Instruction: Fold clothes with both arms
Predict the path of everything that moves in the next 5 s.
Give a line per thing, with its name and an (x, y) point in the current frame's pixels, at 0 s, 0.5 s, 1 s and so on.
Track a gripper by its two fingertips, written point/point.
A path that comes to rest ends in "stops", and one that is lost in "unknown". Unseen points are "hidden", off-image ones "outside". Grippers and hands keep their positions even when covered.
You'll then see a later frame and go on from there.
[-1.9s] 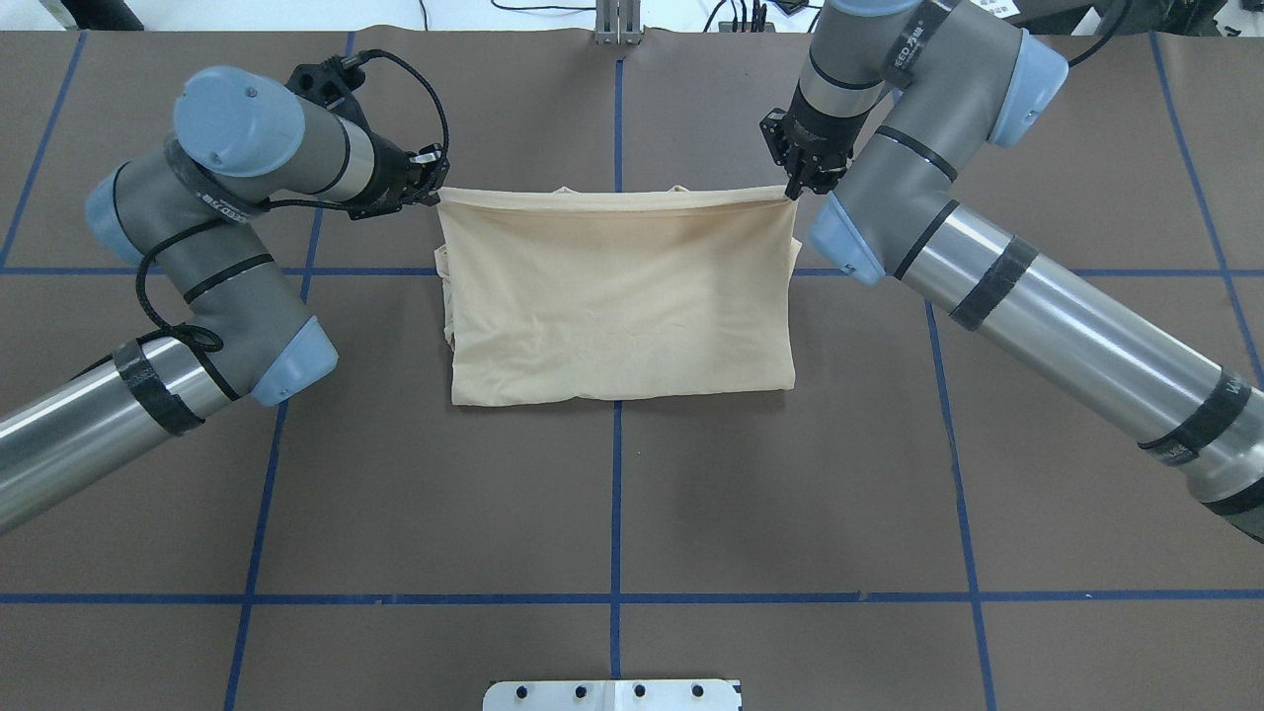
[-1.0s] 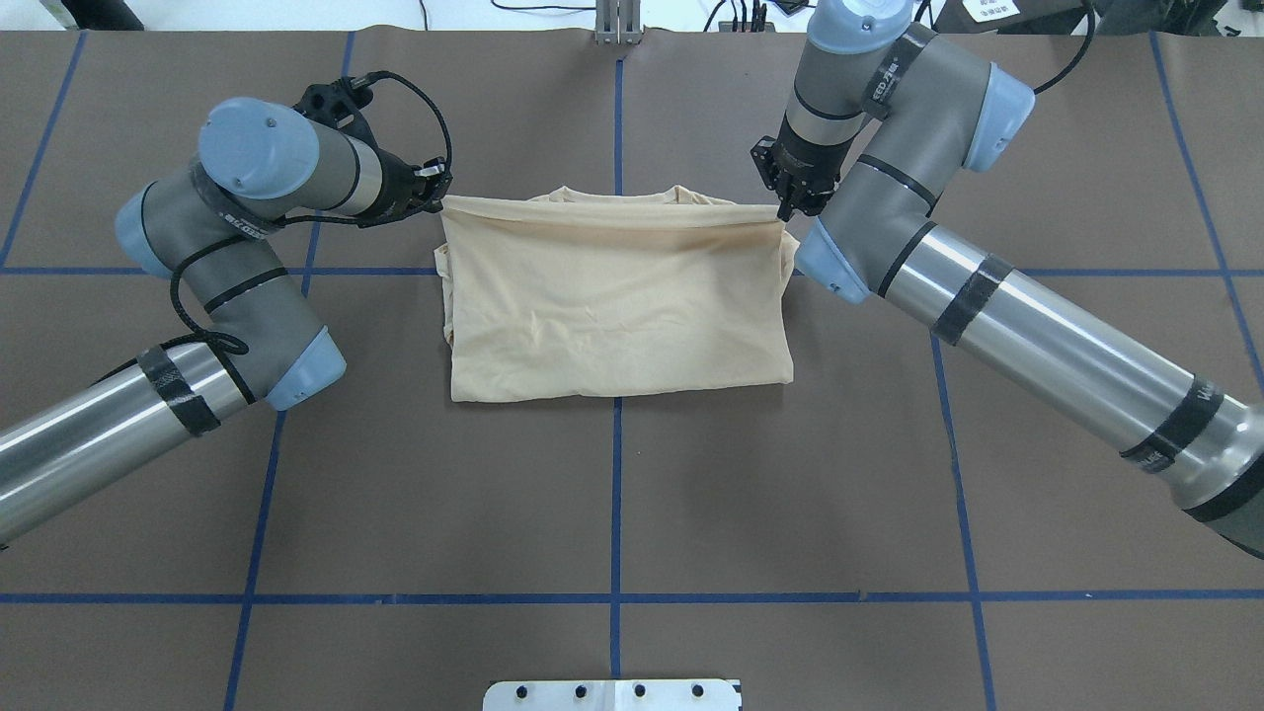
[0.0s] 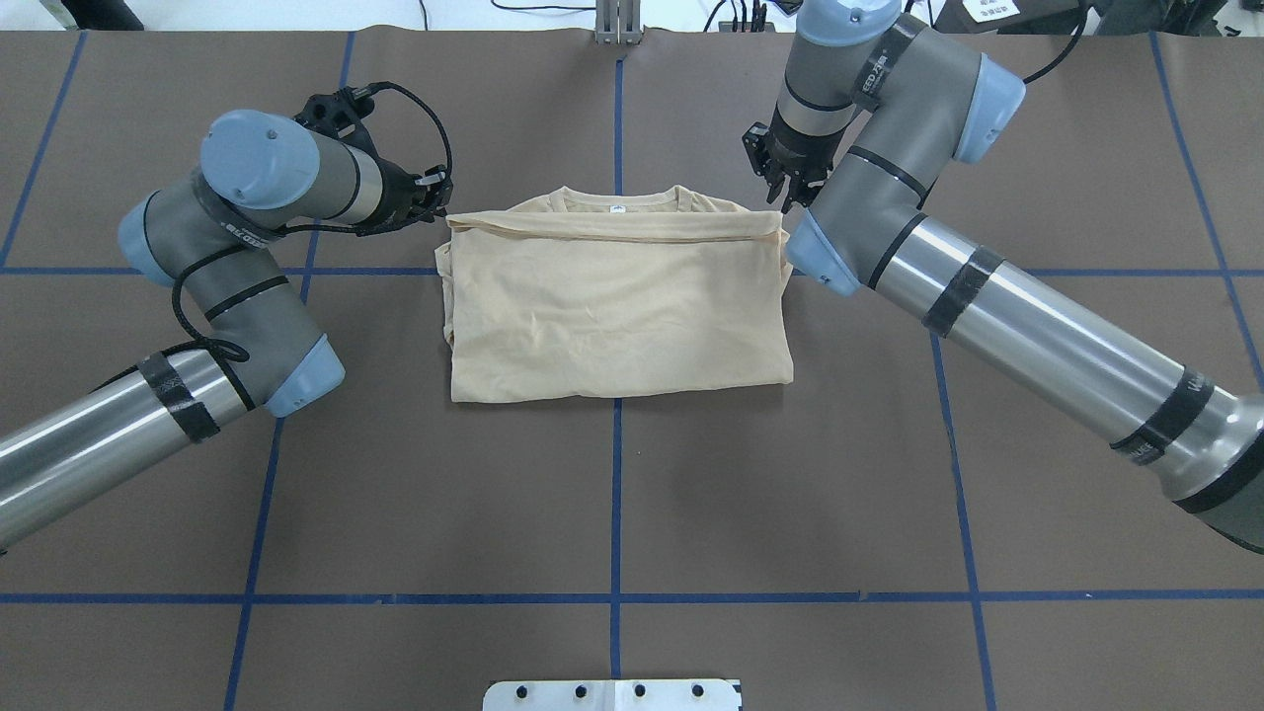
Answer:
cream T-shirt: (618, 298) (618, 298) (618, 298) (618, 298) (618, 298) (618, 298) (618, 298) (620, 300) (652, 348) (674, 402) (688, 453)
robot's left gripper: (434, 215)/(443, 210) (431, 201)/(442, 195) (425, 195)/(443, 184) (411, 179)/(434, 166) (405, 166)/(428, 153) (397, 168)/(419, 156) (389, 174)/(410, 162) (383, 174)/(405, 163) (388, 171)/(408, 160) (407, 176)/(429, 164) (394, 230)/(418, 216)
robot's right gripper: (773, 202)/(786, 211) (776, 190)/(790, 200) (795, 262)/(826, 282) (770, 325)/(803, 350) (775, 341)/(807, 368) (767, 365)/(799, 390) (780, 379)/(781, 380) (785, 379)/(785, 379) (787, 468)/(787, 468) (768, 614)/(768, 614) (756, 700)/(757, 700)

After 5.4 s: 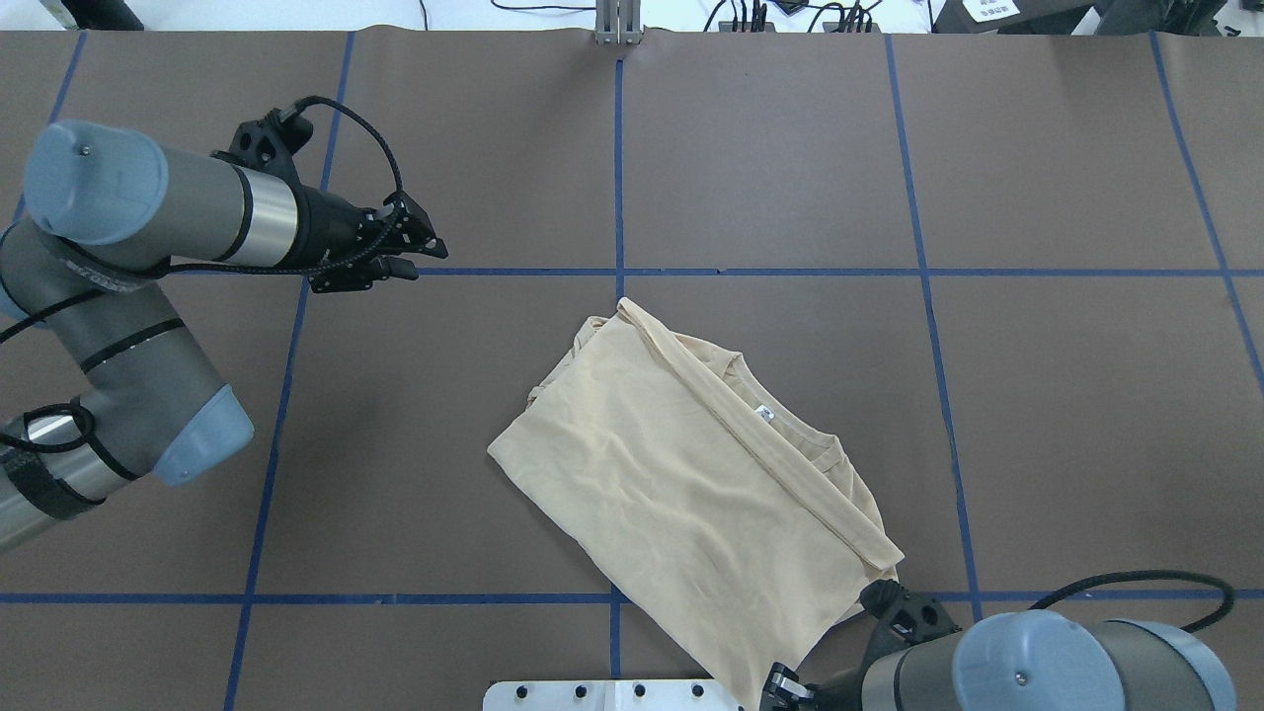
cream T-shirt: (699, 496) (699, 496) (699, 496) (699, 496) (699, 496) (700, 496) (697, 490) (656, 440) (599, 379) (591, 367) (591, 367)
robot's left gripper: (416, 267)/(442, 249) (437, 379)/(469, 357) (481, 456)/(519, 433) (486, 459)/(528, 434) (486, 457)/(527, 433) (491, 453)/(524, 433) (505, 420)/(507, 419) (492, 306)/(494, 305) (487, 213)/(488, 212) (482, 192)/(505, 182) (473, 168)/(499, 154)
robot's right gripper: outside (798, 594)/(867, 657) (825, 399)/(889, 470) (830, 377)/(893, 446) (830, 378)/(892, 446) (832, 377)/(893, 445) (833, 368)/(895, 437) (821, 358)/(883, 428) (801, 338)/(861, 407) (739, 327)/(797, 392) (686, 381)/(737, 443)

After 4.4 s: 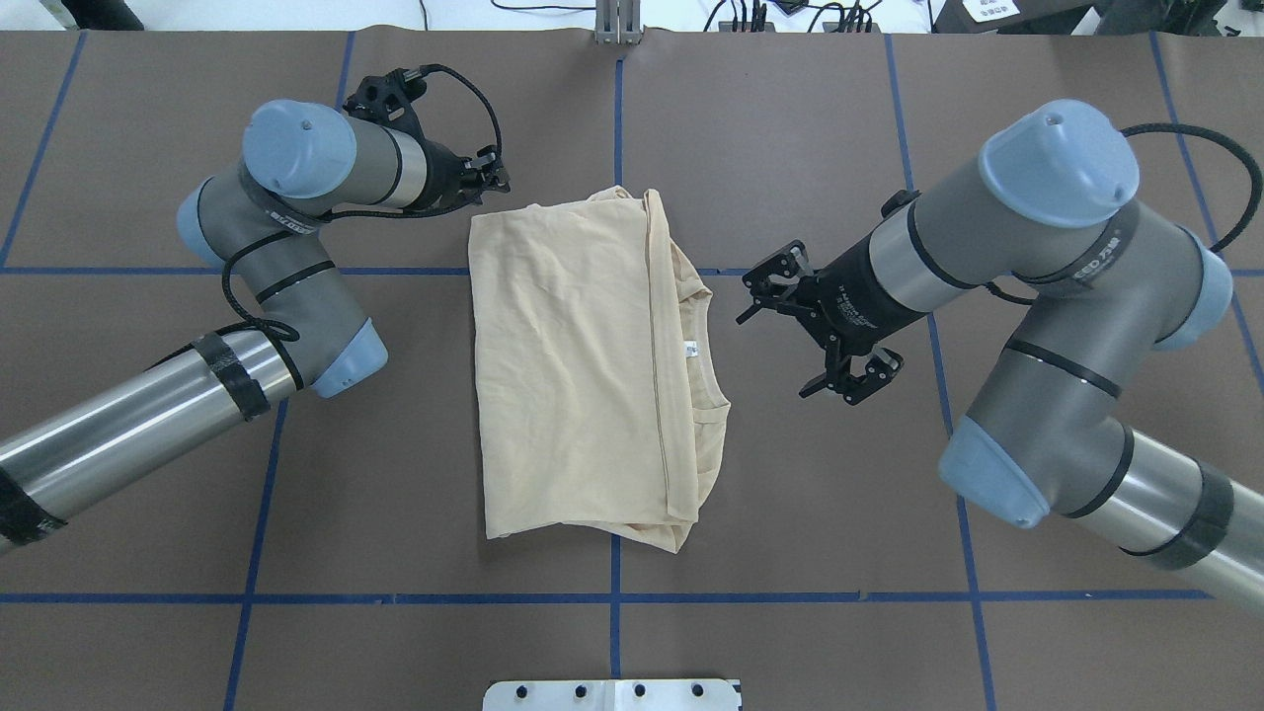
robot's left gripper: (484, 196)/(504, 186) (473, 168)/(499, 155) (468, 170)/(495, 156) (462, 174)/(489, 160) (463, 175)/(490, 161) (462, 174)/(489, 160) (463, 172)/(490, 158) (450, 186)/(478, 172) (430, 237)/(455, 217) (425, 403)/(463, 366) (440, 505)/(492, 463)
robot's right gripper: (746, 324)/(804, 390) (690, 376)/(742, 438) (666, 435)/(709, 495) (668, 467)/(707, 521) (672, 471)/(705, 516) (685, 486)/(693, 497) (689, 489)/(691, 491) (695, 492)/(697, 494) (695, 512)/(696, 514) stops

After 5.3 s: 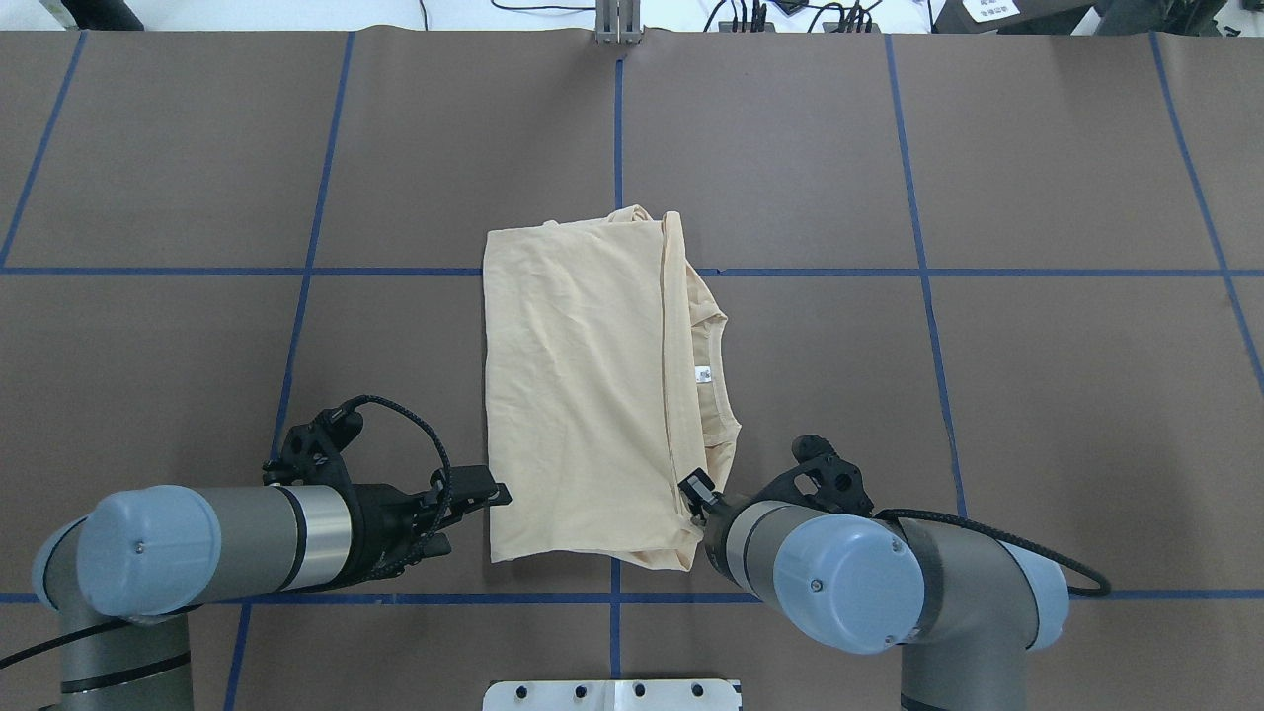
cream T-shirt: (600, 389) (600, 389) (600, 389) (600, 389) (600, 389) (600, 400) (600, 440) (600, 452) (596, 407) (597, 397) (602, 379)
robot's left gripper: (451, 537)/(506, 493) (467, 582)/(517, 529) (484, 593)/(522, 542) (495, 583)/(518, 553) (504, 551)/(505, 551) (506, 566)/(506, 566) (513, 633)/(514, 633) (509, 622)/(510, 621) (484, 492)/(484, 491) (491, 422)/(491, 422) (483, 352)/(483, 352)
robot's right gripper: (701, 518)/(703, 520) (705, 518)/(707, 520) (704, 519)/(706, 521) (702, 518)/(704, 521) (702, 518)/(704, 521) (699, 523)/(701, 525) (704, 556)/(706, 559) (715, 543)/(717, 545) (714, 456)/(716, 459) (700, 386)/(702, 388) (681, 316)/(682, 319)

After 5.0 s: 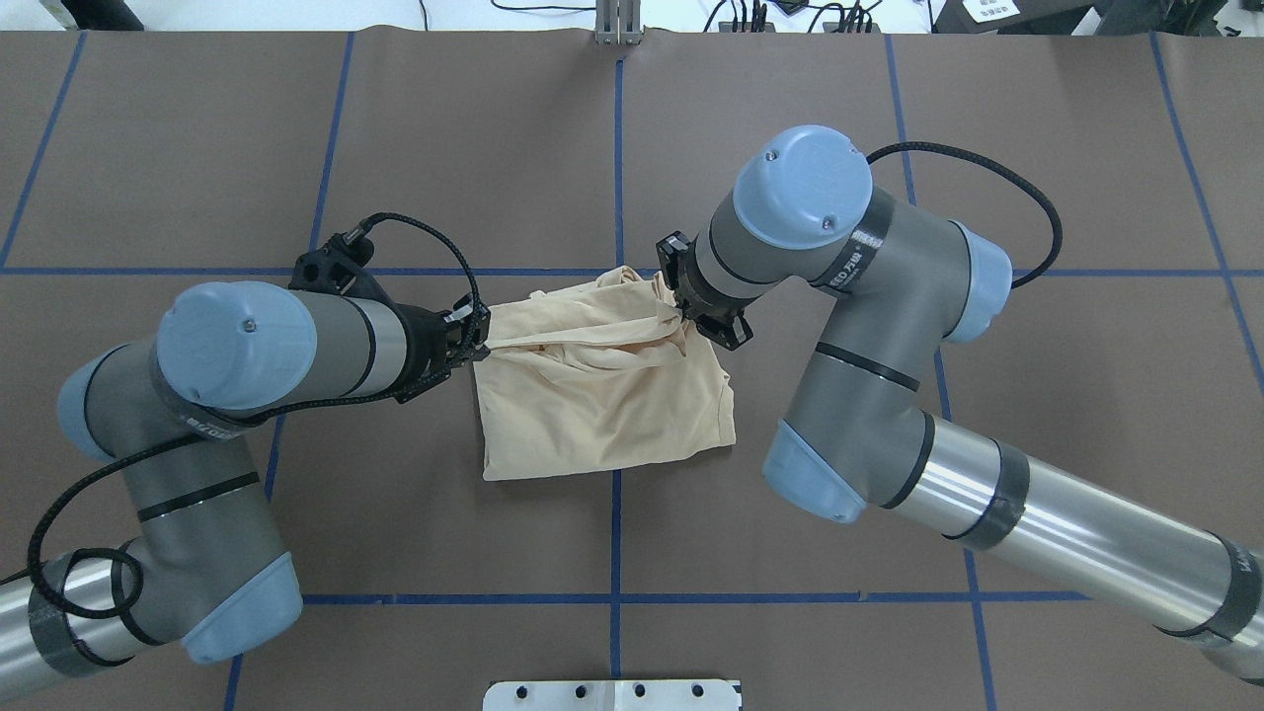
cream T-shirt: (602, 379) (597, 354) (593, 340) stops
robot's left gripper: (482, 351)/(483, 351) (476, 295)/(476, 295) (447, 240)/(457, 231) (435, 212)/(456, 191) (435, 201)/(454, 182) (430, 192)/(448, 173) (429, 192)/(447, 173) (423, 197)/(441, 178) (418, 199)/(436, 179) stops
robot's right gripper: (680, 316)/(682, 318) (662, 274)/(664, 276) (645, 209)/(659, 224) (637, 162)/(684, 209) (642, 221)/(683, 263) (630, 248)/(664, 288) (634, 261)/(651, 283) (635, 263)/(635, 263) (626, 235)/(626, 236) (625, 221)/(632, 230) (629, 183)/(655, 214)

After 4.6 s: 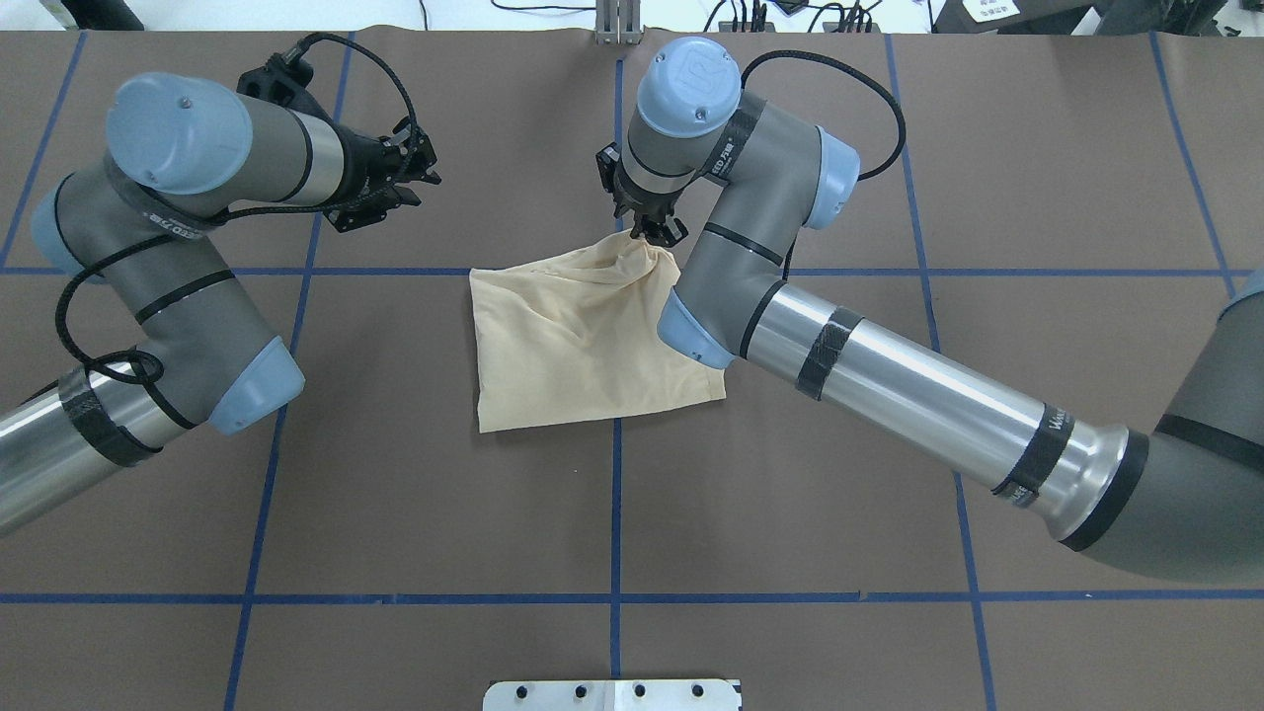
robot's left gripper: (417, 197)/(436, 177) (407, 193)/(425, 175) (338, 185)/(352, 177) (190, 169)/(193, 168) outside outside outside outside outside outside outside
robot's right gripper: (624, 217)/(636, 232) (635, 174)/(662, 206) (728, 136)/(766, 170) (899, 140)/(947, 164) (1105, 166)/(1160, 180) outside outside outside outside outside outside

